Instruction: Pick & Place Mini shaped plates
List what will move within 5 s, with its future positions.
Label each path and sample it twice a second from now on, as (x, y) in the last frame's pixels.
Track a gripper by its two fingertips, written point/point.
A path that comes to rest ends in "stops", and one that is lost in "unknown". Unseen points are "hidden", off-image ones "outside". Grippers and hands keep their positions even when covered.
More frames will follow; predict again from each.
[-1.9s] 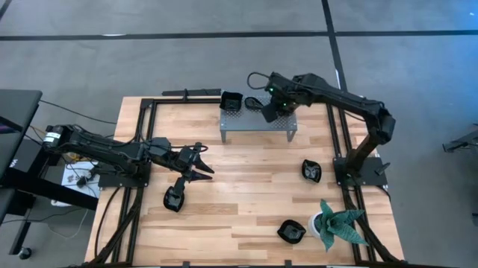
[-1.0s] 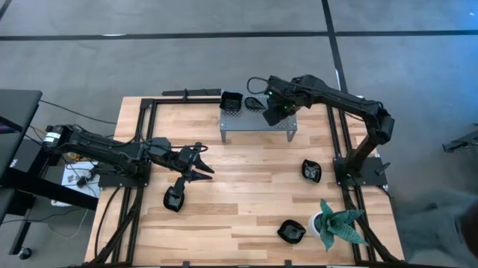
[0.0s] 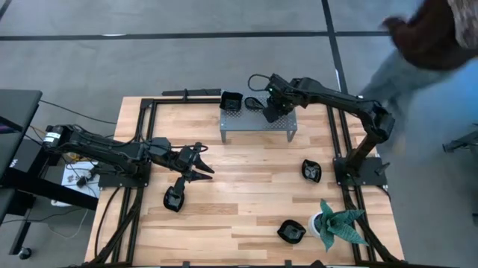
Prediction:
small black plate: (311, 171) (311, 171) (311, 171) (311, 171) (311, 171) (312, 172) (312, 172) (300, 162) hidden hidden hidden
robot's right gripper: (278, 109)/(280, 108) (275, 108)/(277, 107) (274, 105)/(276, 104) (289, 127)/(291, 125) (310, 172)/(313, 170) (303, 179)/(308, 175) (305, 182)/(309, 177) (299, 173)/(300, 173) (280, 127)/(280, 127) (278, 113)/(278, 112) (277, 119)/(278, 115)

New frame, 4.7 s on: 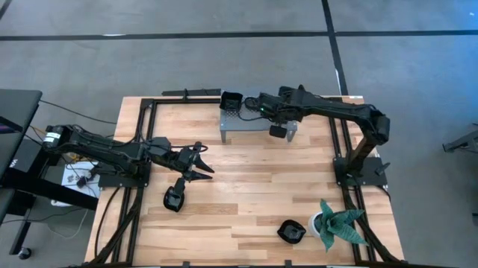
small black plate: (174, 199) (174, 199) (174, 199) (174, 199) (174, 199) (174, 199) (191, 191) (208, 182) (225, 169) (231, 182) (229, 192)
robot's left gripper: (214, 173)/(212, 178) (214, 173)/(212, 178) (218, 169)/(216, 174) (205, 187)/(205, 191) (171, 203)/(169, 207) (168, 207)/(166, 212) (171, 205)/(171, 206) (205, 184)/(205, 185) (222, 163)/(222, 163) (221, 188)/(221, 188) (219, 195)/(219, 195)
robot's right gripper: (278, 114)/(278, 112) (279, 125)/(280, 121) (277, 163)/(278, 159) (272, 166)/(272, 162) (271, 165)/(271, 160) (271, 165)/(271, 160) (271, 165)/(271, 160) (271, 162)/(271, 157) (267, 162)/(268, 158) (246, 182)/(245, 177) (240, 194)/(238, 190)

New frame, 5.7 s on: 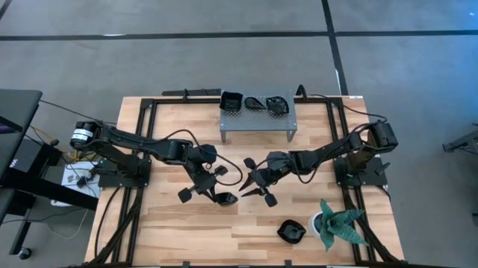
small black plate: (226, 199) (231, 194) (235, 184) (238, 174) (250, 162) (275, 145) (289, 141) (289, 156) (288, 162) (289, 161) (281, 161)
robot's left gripper: (215, 202)/(215, 202) (221, 198)/(221, 198) (224, 196)/(221, 197) (232, 166)/(229, 172) (218, 156)/(216, 162) (213, 158)/(212, 164) stops
robot's right gripper: (241, 197)/(239, 192) (241, 197)/(239, 193) (241, 197)/(241, 196) (241, 191)/(241, 191) (252, 154)/(252, 154) (276, 117)/(277, 116) (269, 122)/(269, 122) (269, 163)/(270, 160) (279, 173)/(283, 165) (282, 168)/(285, 163) (283, 172)/(283, 172)

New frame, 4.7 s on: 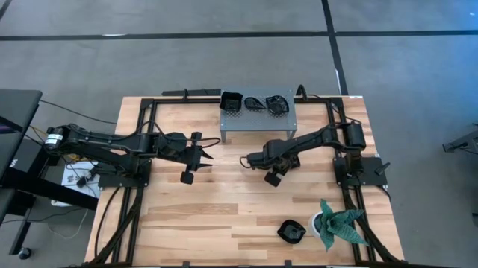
small black plate: (290, 161) (276, 161) (276, 133) (278, 107) (278, 104) (278, 104) hidden hidden hidden (277, 104) (277, 104)
robot's right gripper: (285, 169)/(286, 168) (273, 169)/(273, 169) (267, 140)/(267, 140) (277, 108)/(277, 108) (278, 105)/(278, 105) (277, 107)/(277, 107) (277, 110)/(277, 110) (277, 108)/(278, 107) (273, 125)/(275, 122) (272, 172)/(273, 168) (286, 224)/(287, 219)

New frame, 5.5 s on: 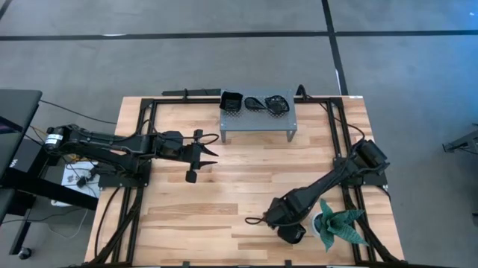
small black plate: (291, 232) hidden hidden hidden hidden hidden hidden (276, 106) (277, 105) (277, 104) hidden
robot's right gripper: (294, 222)/(295, 218) (282, 246)/(284, 243) (285, 243)/(287, 239) (286, 238)/(287, 235) (275, 231)/(275, 231) (263, 182)/(263, 182) (264, 133)/(264, 133) (273, 108)/(273, 108) (269, 105)/(269, 105) (270, 110)/(271, 110) (270, 110)/(273, 107)

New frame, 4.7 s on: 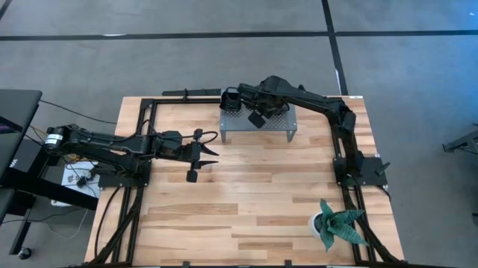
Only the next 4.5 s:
robot's left gripper: (219, 156)/(218, 162) (217, 153)/(216, 159) (187, 136)/(187, 142) (176, 142)/(175, 148) (175, 145)/(175, 151) (182, 150)/(181, 155) stops
robot's right gripper: (271, 109)/(273, 107) (271, 109)/(273, 106) (278, 115)/(279, 111) (285, 140)/(284, 136) (296, 146)/(296, 142) (300, 149)/(300, 145) stops

